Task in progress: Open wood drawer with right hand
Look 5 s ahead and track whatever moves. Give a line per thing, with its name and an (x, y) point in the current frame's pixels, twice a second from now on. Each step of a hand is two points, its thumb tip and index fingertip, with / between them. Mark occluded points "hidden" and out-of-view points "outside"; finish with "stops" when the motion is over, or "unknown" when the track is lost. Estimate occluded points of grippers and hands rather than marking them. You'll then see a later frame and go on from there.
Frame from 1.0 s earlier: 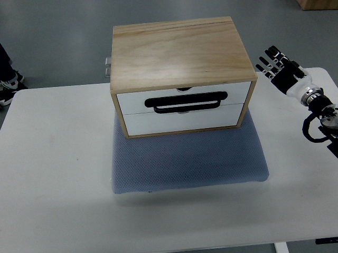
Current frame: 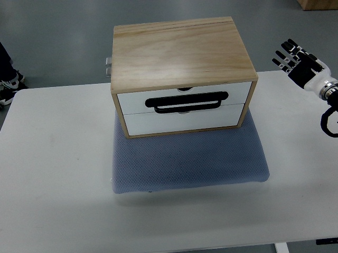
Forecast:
white-front wooden drawer with black handle: (184, 98) (184, 98) (184, 98) (184, 98) (184, 98) (184, 98) (184, 98) (184, 98) (184, 100) (185, 106) (187, 112)
black and white robot hand: (300, 55)/(289, 40) (336, 43)/(327, 22) (318, 36)/(310, 4) (279, 83)/(253, 38) (252, 112)/(217, 64) (237, 120)/(201, 78) (221, 128)/(186, 91) (215, 134)/(180, 99) (215, 140)/(180, 105) (219, 151)/(182, 116) (226, 161)/(186, 126)

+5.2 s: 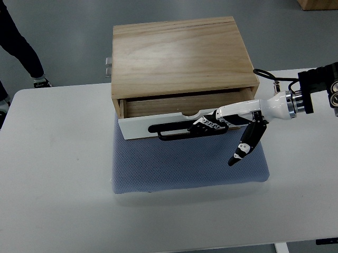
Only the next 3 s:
black and white robot hand: (229, 165)/(188, 130) (234, 178)/(190, 142) (240, 173)/(192, 137) (261, 116)/(218, 78) (285, 47)/(249, 6) outside (295, 38)/(289, 17)

